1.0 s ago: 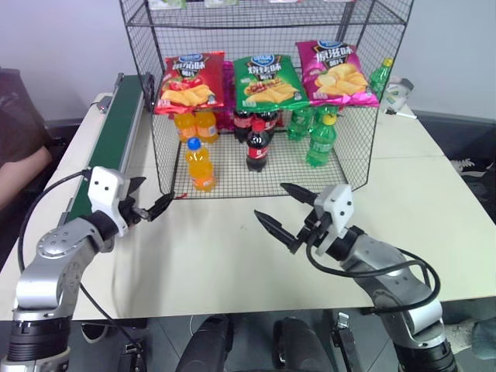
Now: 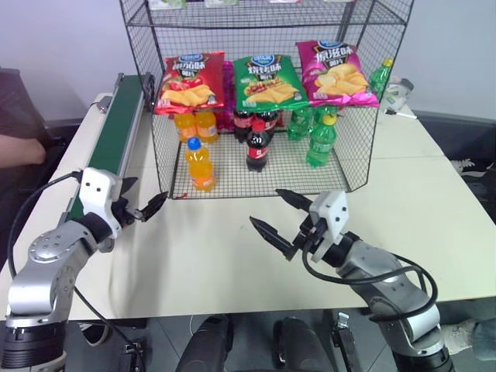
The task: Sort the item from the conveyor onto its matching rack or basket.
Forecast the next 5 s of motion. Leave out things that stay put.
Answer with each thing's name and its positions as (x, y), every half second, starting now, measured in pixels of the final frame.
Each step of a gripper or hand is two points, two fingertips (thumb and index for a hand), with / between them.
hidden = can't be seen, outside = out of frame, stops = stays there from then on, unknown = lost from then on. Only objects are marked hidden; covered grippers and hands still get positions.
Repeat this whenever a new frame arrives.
orange soda bottle: (200, 166) (200, 166) (200, 166) (148, 132) (109, 92) (113, 82) (111, 95) (103, 114) (95, 133) (83, 157) (71, 181)
left gripper: (139, 177)/(168, 191) (138, 178)/(167, 191) (136, 177)/(167, 189) (132, 178)/(163, 190) (121, 179)/(154, 187) (102, 179)/(138, 182) (86, 179)/(124, 178) (63, 179)/(104, 176) (40, 180)/(84, 174) (45, 180)/(86, 173) (51, 181)/(88, 174)
right gripper: (249, 216)/(275, 189) (245, 210)/(271, 184) (241, 206)/(268, 180) (239, 208)/(266, 182) (239, 211)/(265, 184) (238, 212)/(265, 185) (238, 211)/(264, 184) (237, 211)/(264, 184) (237, 211)/(263, 184) (235, 210)/(261, 183) (233, 208)/(259, 181)
human hand: outside outside (188, 147)/(203, 144) (121, 103)/(140, 97) (82, 67)/(100, 66) (87, 57)/(107, 58) (85, 61)/(111, 61) outside outside outside outside

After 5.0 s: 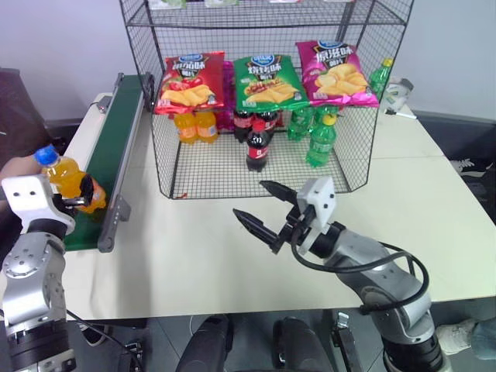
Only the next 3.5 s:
orange soda bottle: (71, 181) (69, 177) (145, 171) (179, 172) (188, 169) (197, 166) (196, 165) (192, 166)
left gripper: (51, 181)/(88, 174) (46, 168)/(85, 159) (126, 158)/(164, 158) (163, 157)/(196, 158) (170, 152)/(203, 152) (178, 146)/(211, 145) (169, 152)/(201, 158) (157, 160)/(188, 174)

